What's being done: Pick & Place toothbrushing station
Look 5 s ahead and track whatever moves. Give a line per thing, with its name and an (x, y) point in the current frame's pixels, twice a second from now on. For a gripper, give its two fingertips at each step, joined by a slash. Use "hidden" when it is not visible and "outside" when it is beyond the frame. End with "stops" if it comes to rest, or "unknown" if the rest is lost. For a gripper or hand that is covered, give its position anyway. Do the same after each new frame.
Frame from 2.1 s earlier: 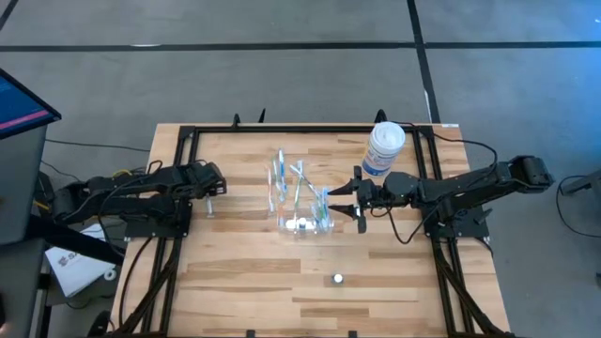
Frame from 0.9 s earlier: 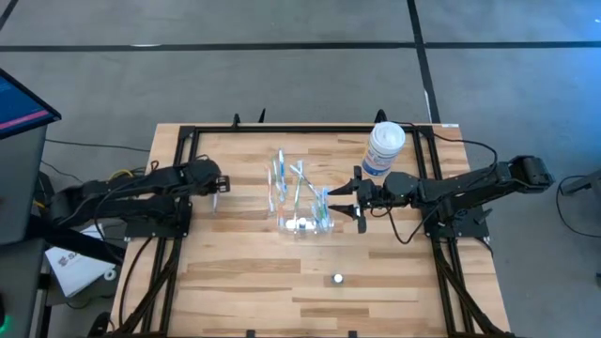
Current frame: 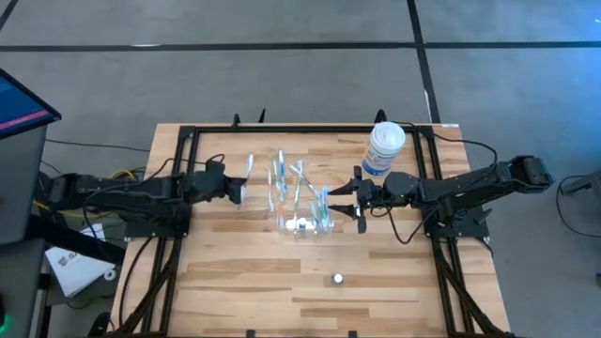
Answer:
white and blue toothbrush: (245, 181) (255, 188) (265, 195) (274, 200) (280, 202) (289, 203) (295, 204) (296, 205) stops
robot's left gripper: (245, 180)/(245, 180) (249, 184)/(249, 184) (260, 194)/(260, 194) (272, 202)/(272, 202) (277, 205)/(277, 205) (289, 204)/(289, 204) (295, 206)/(295, 206) (294, 206)/(295, 207) (294, 207)/(295, 208) (295, 209)/(296, 210) (294, 208)/(296, 214)

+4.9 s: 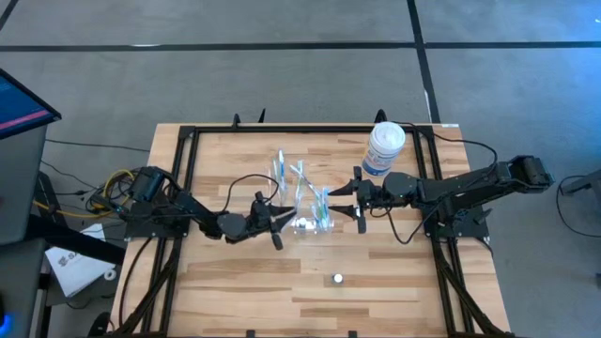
robot's left gripper: (294, 208)/(296, 212) (294, 207)/(296, 214) (280, 206)/(282, 212) (264, 194)/(268, 198) (263, 186)/(266, 189) (261, 189)/(265, 190) (260, 186)/(263, 187) (258, 180)/(262, 181) (260, 180)/(264, 181) (265, 174)/(269, 175) (268, 175)/(271, 175)

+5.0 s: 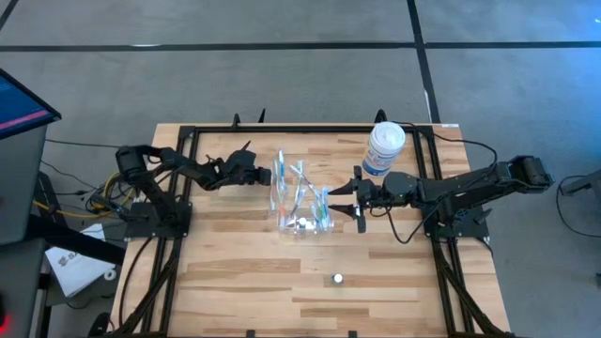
white and orange toothbrush: (272, 189) (272, 190) (267, 187) (266, 184) (265, 183) (265, 188) (268, 195) (279, 200) (289, 203) stops
robot's left gripper: (268, 175)/(270, 175) (270, 177)/(270, 177) (269, 172)/(269, 172) (268, 167)/(268, 167) (265, 172)/(265, 172) (263, 179)/(263, 179) (267, 178)/(267, 178) (283, 184)/(283, 184) (295, 186)/(295, 186) stops
robot's right gripper: (328, 206)/(328, 194) (328, 207)/(327, 195) (328, 206)/(327, 195) (328, 206)/(327, 195) (328, 206)/(327, 194) (326, 205)/(326, 193) (325, 215)/(324, 205) (323, 223)/(321, 215) (309, 224)/(307, 218) (296, 222)/(294, 218) (292, 219)/(288, 213)

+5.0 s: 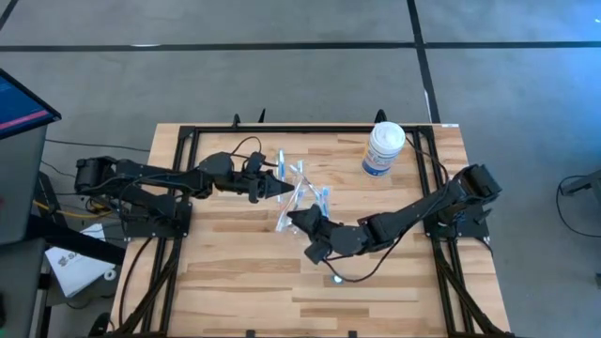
white and orange toothbrush: (289, 204) (289, 205) (289, 207) (290, 207) (291, 208) (291, 207) (298, 200) (307, 199) (322, 202) (335, 205) (336, 208)
robot's left gripper: (294, 188)/(294, 188) (294, 190)/(294, 190) (294, 191)/(294, 191) (294, 191)/(294, 191) (294, 191)/(294, 191) (294, 183)/(294, 183) (285, 176)/(285, 176) (285, 176)/(285, 176) (285, 180)/(285, 180) (285, 180)/(285, 180) (287, 184)/(287, 184)
robot's right gripper: (292, 220)/(288, 213) (285, 215)/(280, 213) (280, 213)/(275, 214) (279, 214)/(276, 215) (278, 216)/(278, 216) (279, 213)/(279, 213) (287, 201)/(287, 201) (297, 203)/(297, 203) (313, 205)/(313, 204) (331, 201)/(331, 201) (334, 197)/(334, 196)

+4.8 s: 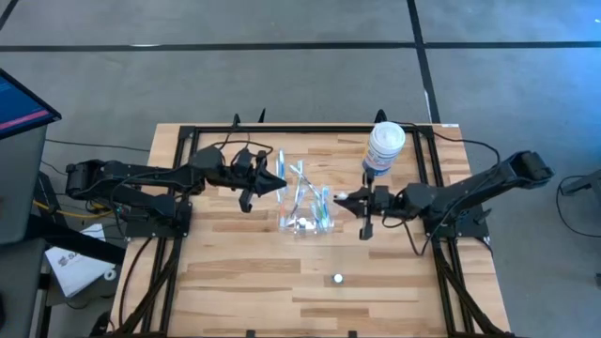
white and orange toothbrush: (336, 207) (335, 209) (330, 212) (326, 212) (323, 215) stops
robot's right gripper: (333, 198)/(333, 198) (332, 198)/(332, 198) (325, 204)/(325, 203) (323, 205)/(323, 204) (321, 208)/(321, 207) (316, 212)/(316, 212) (316, 216)/(316, 213) (316, 217)/(316, 213) (316, 222)/(316, 211) (316, 221)/(316, 210) (323, 216)/(324, 206)

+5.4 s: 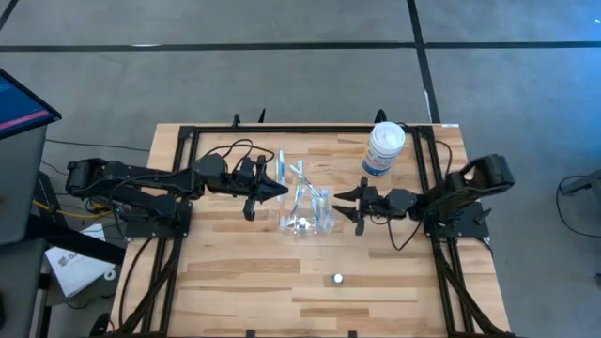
robot's right gripper: (332, 206)/(333, 197) (334, 192)/(337, 184) (327, 179)/(331, 172) (331, 176)/(334, 169) (328, 175)/(330, 169) (318, 181)/(320, 175) (314, 187)/(316, 181) (312, 190)/(314, 184) stops

